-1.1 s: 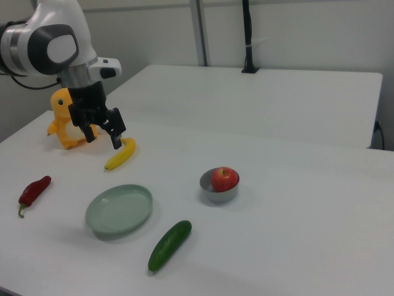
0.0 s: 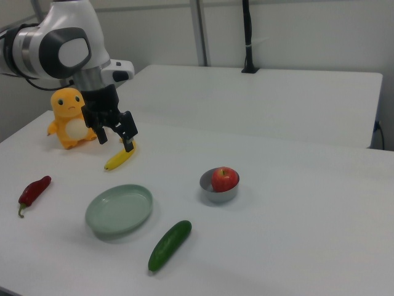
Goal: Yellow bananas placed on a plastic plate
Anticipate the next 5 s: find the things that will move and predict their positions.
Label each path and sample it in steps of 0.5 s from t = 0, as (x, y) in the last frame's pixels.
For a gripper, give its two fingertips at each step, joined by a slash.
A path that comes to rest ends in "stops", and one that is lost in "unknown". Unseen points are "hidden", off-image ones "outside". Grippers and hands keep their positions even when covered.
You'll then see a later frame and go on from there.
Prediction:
yellow banana: (122, 155) (122, 155) (122, 155) (122, 155) (122, 155) (122, 155) (122, 155) (124, 151) (126, 145) (122, 148) (102, 171)
gripper: (129, 150)/(105, 143) (132, 153)/(109, 146) (140, 152)/(118, 145) (140, 145)/(123, 136) (128, 145)/(112, 134) (125, 149)/(112, 139) (128, 165)/(115, 155) (126, 162)/(121, 159) (137, 147)/(133, 145) (122, 153)/(117, 151) (105, 176)/(98, 175)

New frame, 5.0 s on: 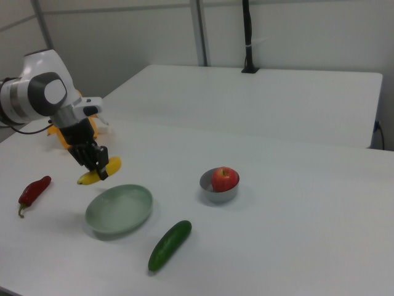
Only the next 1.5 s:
yellow banana: (100, 172) (109, 184) (118, 195) (126, 205)
gripper: (104, 178)/(98, 177) (110, 195)/(100, 194) (117, 186)/(97, 182) (122, 166)/(102, 162)

